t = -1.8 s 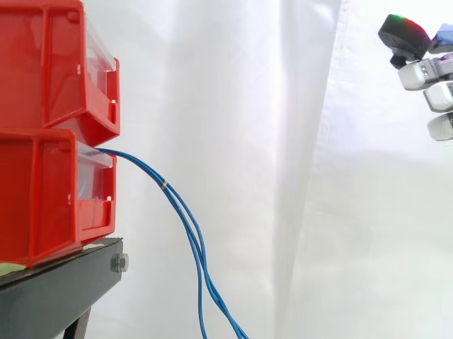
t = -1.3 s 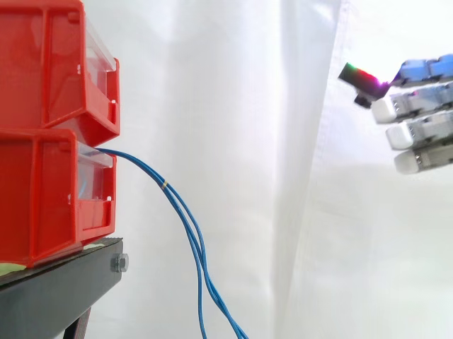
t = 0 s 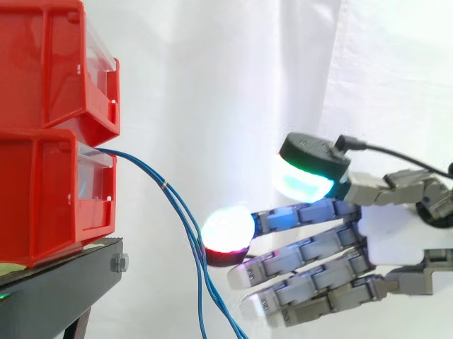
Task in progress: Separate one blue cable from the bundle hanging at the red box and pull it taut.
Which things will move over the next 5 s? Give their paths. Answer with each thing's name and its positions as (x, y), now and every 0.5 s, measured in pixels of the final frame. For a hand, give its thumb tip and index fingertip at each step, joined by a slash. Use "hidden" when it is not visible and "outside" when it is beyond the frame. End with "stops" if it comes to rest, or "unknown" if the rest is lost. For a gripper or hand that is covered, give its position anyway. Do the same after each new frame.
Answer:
blue cable: (193, 225) (193, 225) (193, 225) (193, 225) (196, 224) (214, 221) (258, 213) (281, 183) (281, 156) (281, 147) (281, 143)
blue cable with yellow tag: (197, 225) (197, 225) (197, 225) (197, 225) (199, 224) (216, 222) (259, 214) (281, 181) (281, 153) (280, 144) (278, 140)
blue cable: (184, 220) (184, 220) (184, 220) (184, 220) (189, 221) (209, 218) (250, 209) (281, 192) (285, 164) (283, 151) (282, 147)
five-fingered robot hand: (281, 177)/(216, 227) (252, 209)/(185, 260) (241, 226)/(170, 279) (236, 205)/(160, 260) (232, 184)/(158, 244) (231, 166)/(168, 221) (236, 152)/(198, 198) (246, 138)/(224, 172) (255, 129)/(238, 155) (260, 123)/(244, 149) (262, 120)/(247, 147)

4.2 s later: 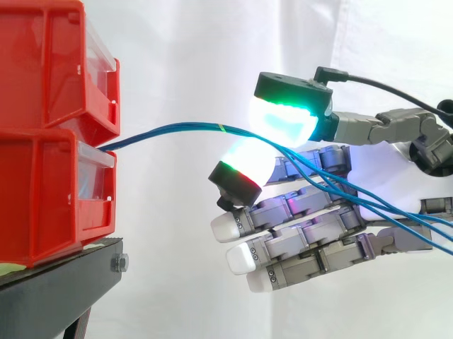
blue cable: (281, 149) (281, 145) (281, 142) (281, 141) (282, 139) (283, 137) stops
blue cable with yellow tag: (280, 147) (279, 143) (278, 139) (281, 141) (279, 137) (276, 132) (274, 130) (274, 130) (266, 143) (229, 190) (237, 192)
blue cable: (283, 153) (283, 149) (282, 146) (283, 146) (284, 147) (285, 148) (285, 150) (285, 150) (271, 164) (213, 215) (220, 217)
five-fingered robot hand: (259, 126)/(242, 150) (261, 122)/(245, 148) (263, 118)/(248, 146) (263, 121)/(253, 146) (266, 117)/(257, 143) (269, 113)/(260, 140) (265, 113)/(264, 139) (265, 114)/(265, 139) (267, 113)/(265, 139) (265, 105)/(265, 137) (262, 117)/(267, 138)

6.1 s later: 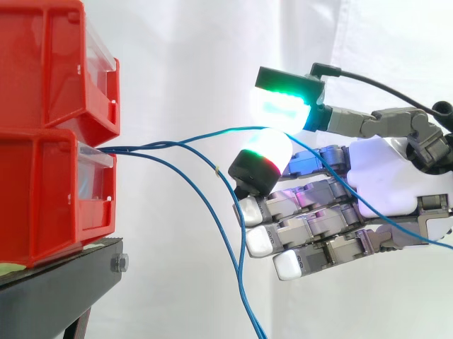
blue cable: (285, 133) (285, 131) (285, 128) (279, 118) (279, 121) (279, 124) (280, 124) (279, 114) (278, 107) stops
five-fingered robot hand: (260, 119)/(268, 138) (262, 116)/(269, 136) (263, 113)/(270, 134) (265, 105)/(268, 124) (266, 109)/(269, 129) (268, 112)/(272, 131) (274, 113)/(280, 132) (283, 104)/(290, 123) (285, 97)/(293, 115) stops

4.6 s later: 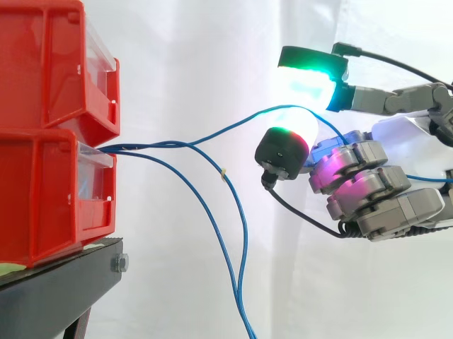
five-fingered robot hand: (284, 97)/(294, 116) (284, 94)/(295, 118) (288, 88)/(297, 120) (291, 98)/(297, 121) (292, 97)/(298, 120) (292, 93)/(299, 118) (290, 97)/(301, 119) stops

